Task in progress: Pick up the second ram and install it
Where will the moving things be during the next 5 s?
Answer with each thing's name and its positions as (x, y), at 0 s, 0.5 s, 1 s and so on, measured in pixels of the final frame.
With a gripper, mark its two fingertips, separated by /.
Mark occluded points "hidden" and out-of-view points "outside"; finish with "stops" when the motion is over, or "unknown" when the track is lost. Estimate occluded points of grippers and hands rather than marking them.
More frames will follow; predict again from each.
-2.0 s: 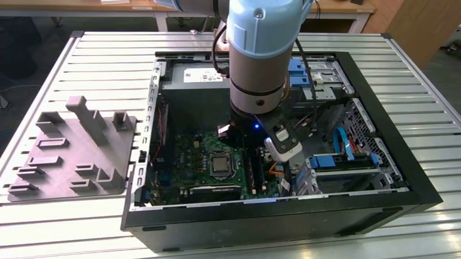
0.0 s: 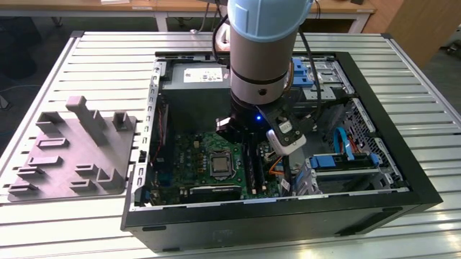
gripper: (256, 152)/(249, 153) (256, 152)/(249, 153) (253, 152)/(253, 152) (253, 152)/(253, 152) (253, 152)/(253, 152) (253, 152)/(253, 152) (252, 149)/(252, 149) (252, 146)/(252, 146) (251, 141)/(251, 141) stops

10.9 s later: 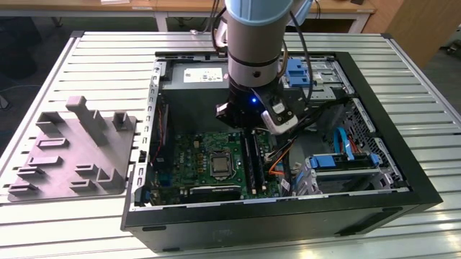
gripper: (250, 137)/(250, 137) (251, 143)/(251, 143) (252, 149)/(252, 149) (253, 155)/(253, 155) (254, 161)/(254, 161) (254, 165)/(254, 165) (255, 168)/(255, 168) (255, 172)/(255, 172) stops

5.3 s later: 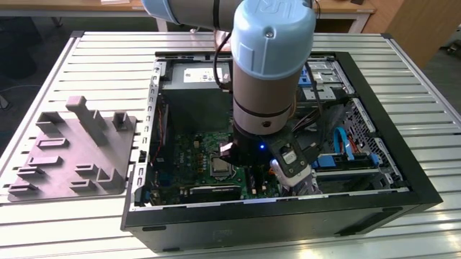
gripper: (255, 174)/(255, 174) (255, 174)/(255, 174) (255, 174)/(255, 174) (255, 175)/(255, 175) (256, 173)/(255, 173) (257, 169)/(256, 169) (257, 167)/(257, 167) (256, 165)/(256, 165) (255, 160)/(255, 160) (254, 154)/(254, 154) (254, 151)/(254, 151)

